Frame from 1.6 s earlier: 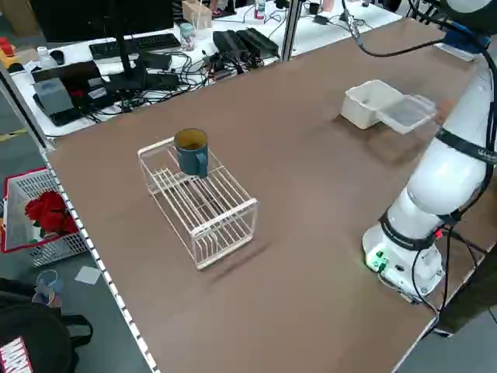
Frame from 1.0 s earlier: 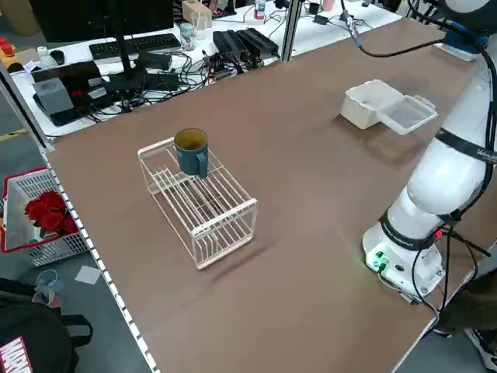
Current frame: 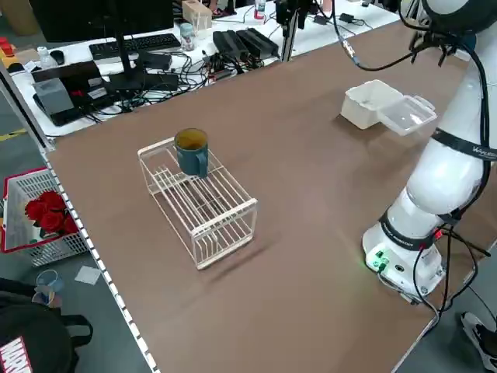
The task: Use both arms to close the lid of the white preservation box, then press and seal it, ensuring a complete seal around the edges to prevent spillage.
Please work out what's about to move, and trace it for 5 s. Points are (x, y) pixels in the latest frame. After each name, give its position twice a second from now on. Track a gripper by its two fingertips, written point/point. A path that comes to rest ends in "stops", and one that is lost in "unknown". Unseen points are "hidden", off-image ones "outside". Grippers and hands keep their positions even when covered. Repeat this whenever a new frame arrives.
translucent box lid: (407, 115) (406, 116) (405, 117) (404, 117) (405, 115) (405, 113) (409, 104) (411, 94) (403, 84) (389, 82) (381, 83)
left gripper: (286, 37)/(301, 29) (288, 41)/(301, 33) (290, 46)/(301, 38) (293, 51)/(301, 43) (293, 50)/(299, 45) (294, 50)/(297, 48) (294, 51)/(298, 50) (295, 54)/(299, 53) (299, 60)/(303, 60) (298, 63)/(302, 63) (298, 67)/(302, 67)
right gripper: (412, 63)/(440, 66) (415, 84)/(435, 86) (418, 104)/(431, 106) (421, 125)/(427, 127) (423, 120)/(428, 121) (425, 114)/(429, 115) (425, 97)/(430, 98) (423, 80)/(428, 81) (409, 61)/(414, 63) (389, 57)/(394, 58) (378, 56)/(384, 58)

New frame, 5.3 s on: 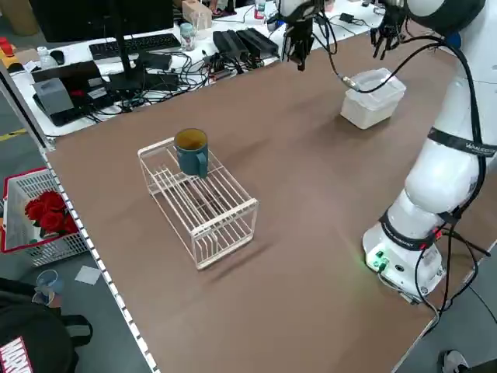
left gripper: (299, 71)/(303, 71) (317, 80)/(321, 79) (335, 89)/(339, 88) (340, 93)/(343, 92) (344, 98)/(347, 97) (349, 103)/(352, 102) stops
right gripper: (374, 58)/(381, 60) (370, 70)/(375, 72) (366, 83)/(368, 84) stops

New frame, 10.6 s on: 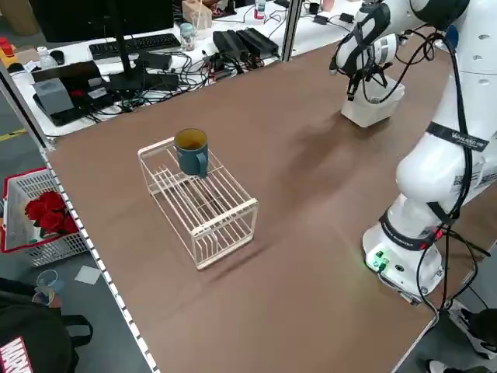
left gripper: (349, 100)/(352, 100) (349, 100)/(352, 100) (351, 97)/(354, 97) (354, 92)/(358, 92) (358, 86)/(362, 86) (359, 80)/(362, 80) (359, 74)/(362, 74) (363, 71)/(366, 71) (372, 71)/(375, 71) (381, 71)/(384, 71) (382, 76)/(385, 76)
right gripper: (364, 82)/(367, 83) (364, 82)/(367, 83) (365, 82)/(368, 83) (366, 81)/(369, 82) (367, 81)/(370, 82) (373, 73)/(376, 74) (379, 65)/(382, 66) (385, 64)/(388, 65) (391, 71)/(395, 72) (398, 79)/(401, 80) (397, 82)/(400, 82)

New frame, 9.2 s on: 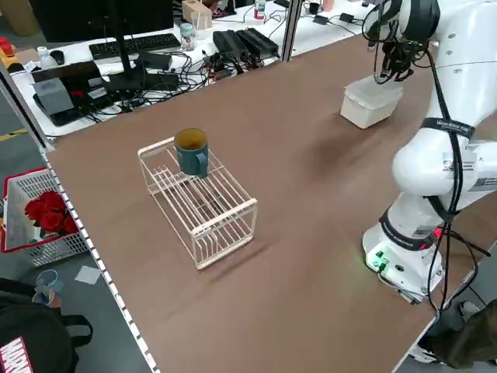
left gripper: (381, 78)/(384, 78) (381, 78)/(384, 78) (373, 77)/(376, 77) (363, 74)/(366, 74) (356, 75)/(359, 75) (361, 86)/(364, 86) (362, 91)/(365, 91) stops
right gripper: (394, 81)/(398, 82) (394, 81)/(398, 82) (393, 67)/(396, 68) (392, 51)/(395, 51) (387, 41)/(391, 42) (372, 62)/(375, 63) (364, 72)/(367, 73) (360, 77)/(363, 77) (356, 80)/(359, 81) stops

